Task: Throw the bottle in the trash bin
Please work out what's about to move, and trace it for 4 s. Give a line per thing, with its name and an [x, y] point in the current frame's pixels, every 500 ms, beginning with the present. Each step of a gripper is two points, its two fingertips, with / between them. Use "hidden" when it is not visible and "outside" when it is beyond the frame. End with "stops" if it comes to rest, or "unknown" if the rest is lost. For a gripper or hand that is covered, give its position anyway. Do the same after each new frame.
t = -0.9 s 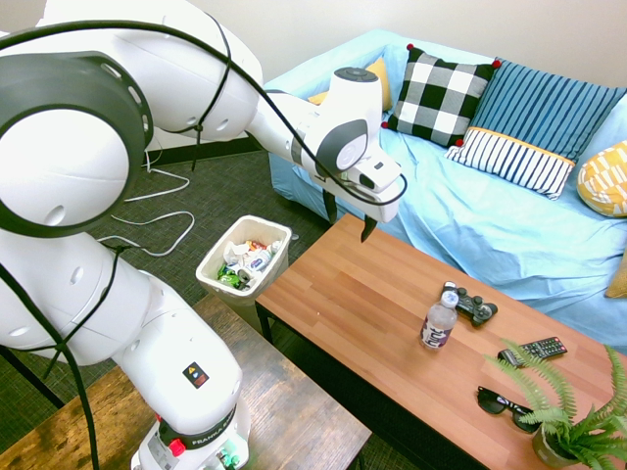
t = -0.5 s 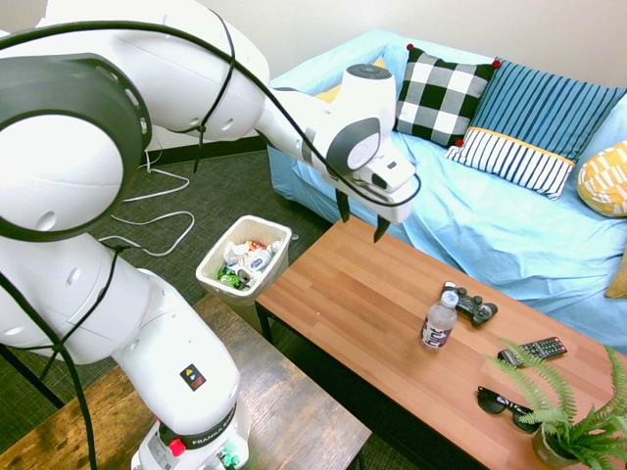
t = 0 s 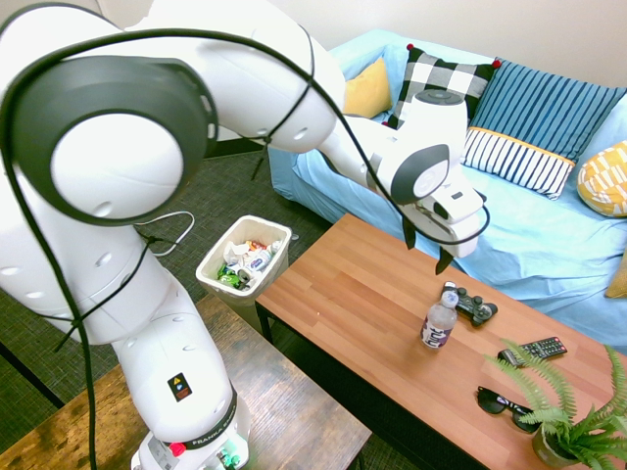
clear plastic bottle with purple label: [439, 322] [439, 322] [439, 322] [441, 324] [443, 326] [440, 277] [355, 208] [289, 197] [264, 223]
gripper: [440, 270]/[415, 246] [458, 301]/[436, 276] [458, 312]/[438, 288] [460, 315]/[440, 290] [455, 312]/[443, 297] [456, 269]/[447, 261] [344, 153]/[336, 149] [253, 169]/[246, 167] [245, 206]/[239, 205]

